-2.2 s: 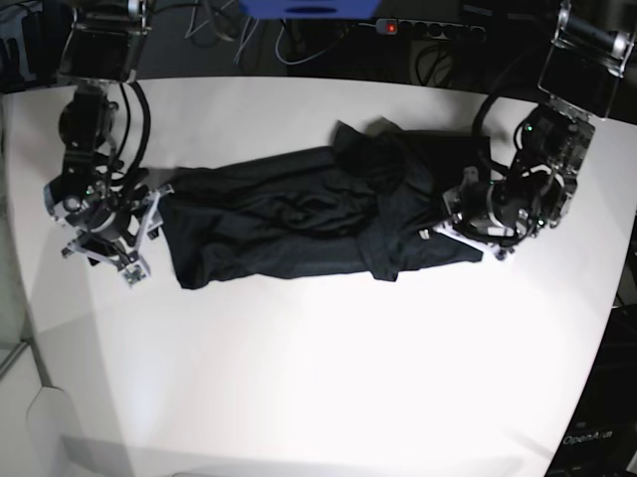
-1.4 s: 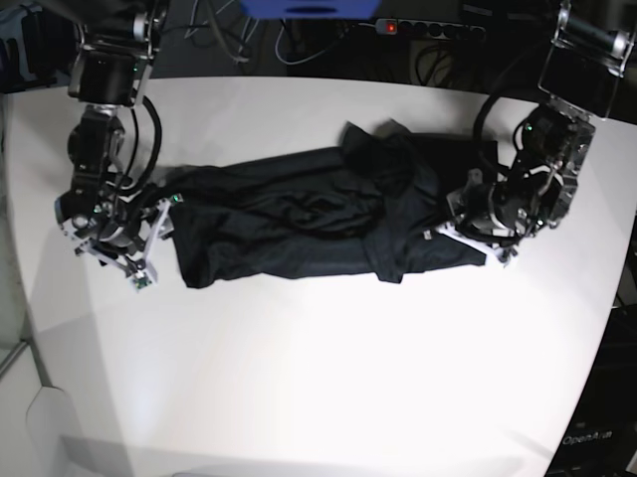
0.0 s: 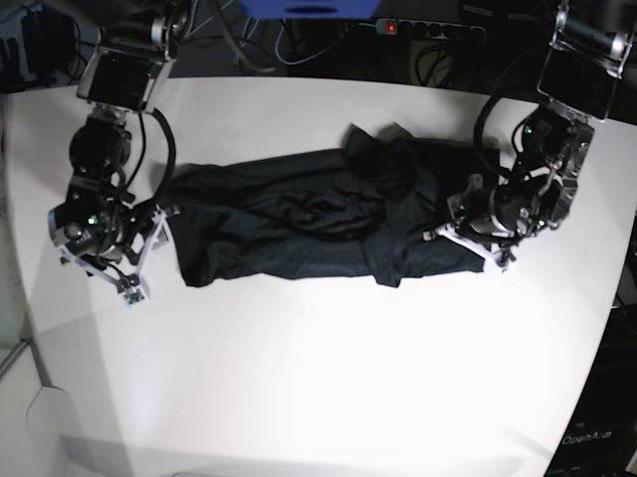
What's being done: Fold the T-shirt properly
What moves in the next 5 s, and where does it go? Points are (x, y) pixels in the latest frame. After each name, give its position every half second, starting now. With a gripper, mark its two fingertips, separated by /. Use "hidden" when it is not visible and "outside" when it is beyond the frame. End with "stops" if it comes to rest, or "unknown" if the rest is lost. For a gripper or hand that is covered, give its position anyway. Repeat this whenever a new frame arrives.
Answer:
robot's right gripper: (158, 240)/(127, 253) (161, 243)/(131, 256) (178, 257)/(145, 265) (210, 252)/(177, 259) (207, 242)/(176, 255) (214, 235)/(184, 247) (201, 234)/(173, 244) (187, 228)/(161, 236) (158, 230)/(155, 231) (163, 249)/(159, 251) (169, 234)/(147, 242)

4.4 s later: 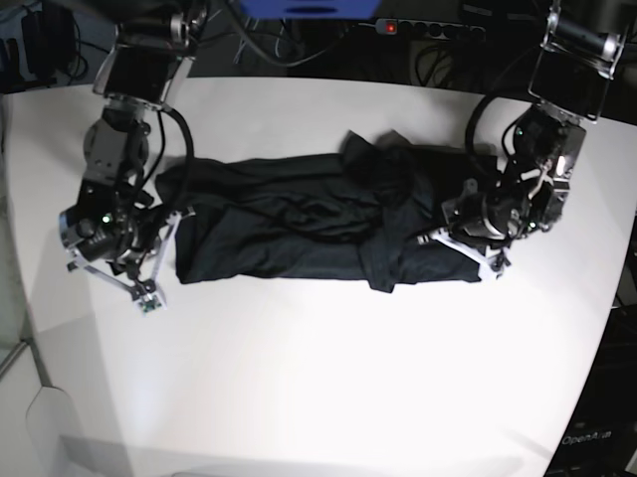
robot's right gripper: (152, 249)/(149, 251) (163, 236)/(141, 244) (173, 229)/(151, 237) (183, 234)/(150, 246) (199, 226)/(166, 238) (212, 230)/(183, 240) (192, 229)/(188, 230) (181, 240)/(178, 241) (192, 255)/(189, 257) (252, 260)/(249, 262) (250, 260)/(224, 269)

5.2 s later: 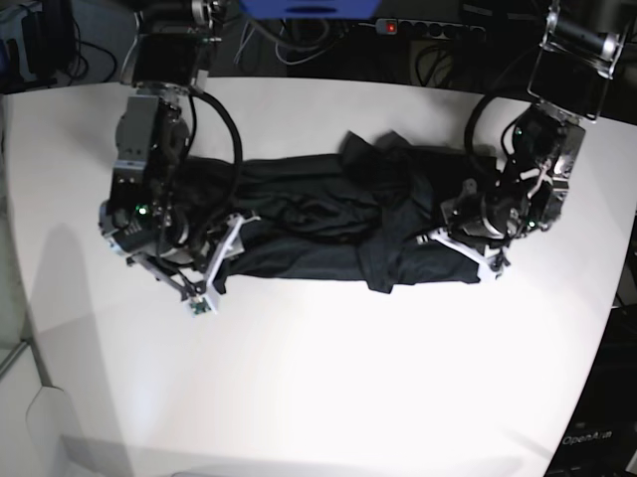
black T-shirt: (338, 216) (338, 216) (338, 216) (338, 216) (338, 216) (338, 215) (338, 211) (346, 210) (360, 211) (377, 209) (389, 204)
robot's right gripper: (240, 250)/(208, 261) (226, 224)/(191, 236) (230, 226)/(197, 238) (241, 233)/(209, 242) (240, 237)/(210, 243) (250, 231)/(228, 236) (242, 227)/(239, 228) (252, 239)/(249, 240) (279, 245)/(277, 246) (311, 253)/(309, 254) (351, 252)/(349, 253)

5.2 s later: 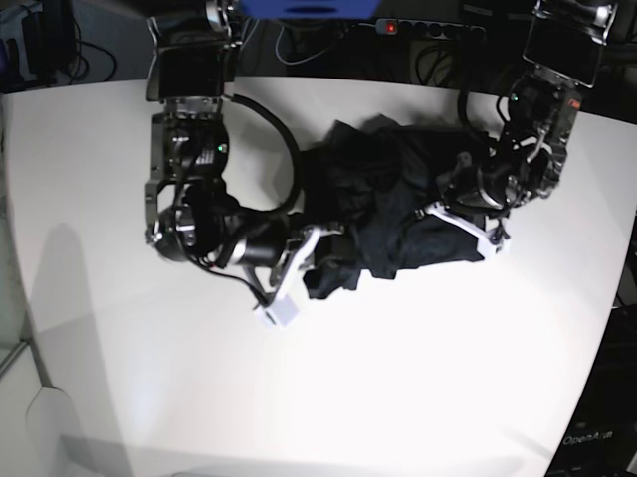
black T-shirt: (394, 202) (404, 198) (418, 196) (426, 193) (431, 191) (434, 190) (437, 189) (443, 187) (451, 183) stops
robot's left gripper: (436, 203)/(436, 203) (454, 211)/(454, 211) (472, 209)/(472, 209) (527, 195)/(527, 195) (529, 172)/(529, 172) (529, 173)/(529, 173) (528, 173)/(528, 174) (528, 173)/(528, 174) (528, 174)/(528, 174) (529, 174)/(529, 175) (526, 179)/(526, 179)
robot's right gripper: (352, 254)/(349, 254) (362, 249)/(359, 250) (393, 243)/(390, 244) (417, 236)/(415, 237) (445, 227)/(443, 227) (461, 227)/(458, 228) (470, 218)/(468, 218) (497, 202)/(495, 203) (499, 211)/(495, 212) (492, 223)/(476, 224) (466, 224)/(448, 225)

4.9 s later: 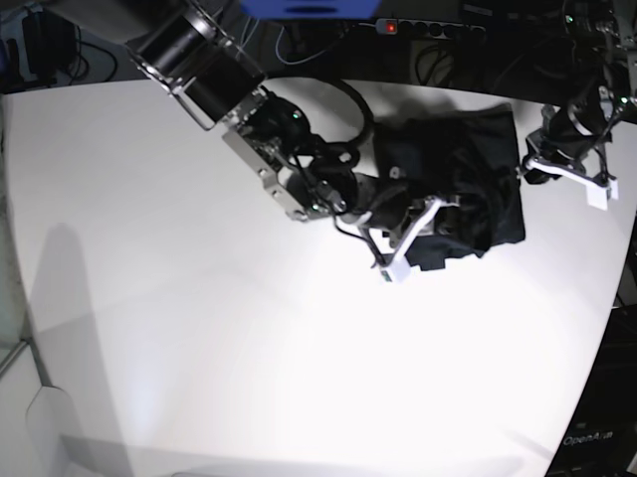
robot's left gripper: (527, 179)/(527, 179) (527, 179)/(526, 179) (527, 179)/(527, 179) (527, 179)/(527, 179) (527, 179)/(527, 179) (526, 179)/(526, 179) (526, 177)/(526, 177) (524, 180)/(523, 180) (471, 195)/(471, 195) (452, 171)/(452, 171) (511, 147)/(511, 147)
robot's right gripper: (461, 223)/(448, 224) (467, 237)/(452, 237) (461, 242)/(455, 242) (441, 250)/(416, 243) (432, 251)/(431, 251) (436, 199)/(431, 199) (456, 167)/(447, 168) (505, 139)/(496, 143) (445, 188)/(436, 191) (432, 194)/(422, 196) (426, 196)/(417, 198)

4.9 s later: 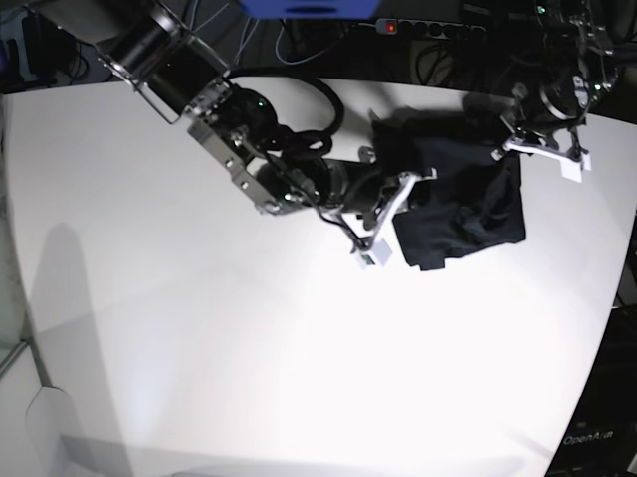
robot's left gripper: (501, 151)/(501, 151) (523, 143)/(523, 143) (524, 154)/(524, 154) (522, 153)/(522, 153) (520, 152)/(520, 152) (520, 151)/(519, 151) (520, 152)/(520, 152) (515, 151)/(515, 151) (515, 151)/(515, 151) (518, 170)/(518, 170) (489, 226)/(489, 227)
robot's right gripper: (428, 195)/(419, 197) (456, 196)/(447, 198) (469, 204)/(437, 208) (452, 203)/(451, 203) (465, 199)/(463, 199) (450, 212)/(449, 212) (472, 215)/(471, 215) (506, 202)/(505, 202) (504, 192)/(502, 193) (478, 205)/(477, 205) (448, 209)/(447, 209)

